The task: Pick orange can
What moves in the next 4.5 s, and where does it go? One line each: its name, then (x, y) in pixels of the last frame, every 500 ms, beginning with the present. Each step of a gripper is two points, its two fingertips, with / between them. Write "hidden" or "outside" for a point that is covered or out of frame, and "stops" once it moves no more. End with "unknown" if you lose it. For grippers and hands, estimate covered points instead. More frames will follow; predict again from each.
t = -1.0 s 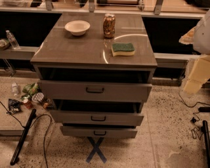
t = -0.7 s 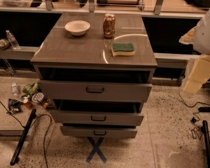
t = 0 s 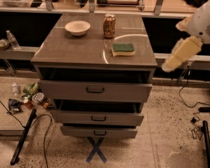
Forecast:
orange can: (109, 26) (109, 26) (109, 26) (109, 26) (109, 26) (109, 26) (109, 26) (107, 25) (102, 26) (103, 19)
robot gripper: (165, 69)/(177, 26) (154, 56)/(163, 26) (142, 44)/(150, 27) (130, 35)/(137, 26) (115, 33)/(123, 24) (100, 31)/(110, 22) (94, 31)/(104, 21) (93, 30)/(102, 21) (95, 27)/(98, 22) (96, 20)/(98, 16)

